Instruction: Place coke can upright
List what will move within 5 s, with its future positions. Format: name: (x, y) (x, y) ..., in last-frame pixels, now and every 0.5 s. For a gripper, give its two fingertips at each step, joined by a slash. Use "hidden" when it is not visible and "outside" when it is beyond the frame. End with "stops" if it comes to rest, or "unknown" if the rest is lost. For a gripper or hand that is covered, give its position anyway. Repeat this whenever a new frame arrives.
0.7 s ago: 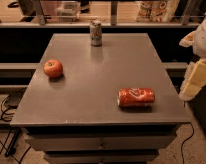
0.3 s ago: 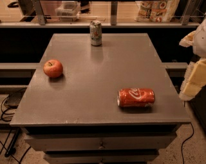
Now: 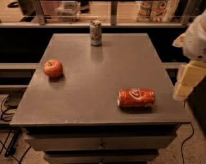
red coke can: (136, 98) (136, 98) (136, 98) (136, 98) (136, 98) (136, 98) (136, 97) (136, 96) (137, 92) (138, 86) (139, 82)
robot gripper: (178, 98)/(178, 85) (170, 96)/(168, 84) (161, 96)/(159, 84) (150, 103)/(147, 88) (144, 108)/(142, 91) (142, 114)/(139, 94) (139, 112)/(137, 94) (137, 107)/(136, 93) (138, 103)/(137, 89) (137, 97)/(136, 83) (137, 92)/(136, 78)

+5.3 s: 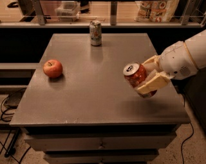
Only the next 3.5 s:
red coke can: (140, 80) (140, 78) (139, 78) (138, 80) (136, 82) (135, 83) (135, 84) (135, 85)
robot gripper: (137, 90)/(136, 76) (135, 87)/(135, 74) (133, 87)/(134, 74) (132, 88)/(132, 75) (130, 90)/(130, 76) (128, 93)/(130, 77) (127, 98)/(131, 75) (127, 104)/(132, 72)

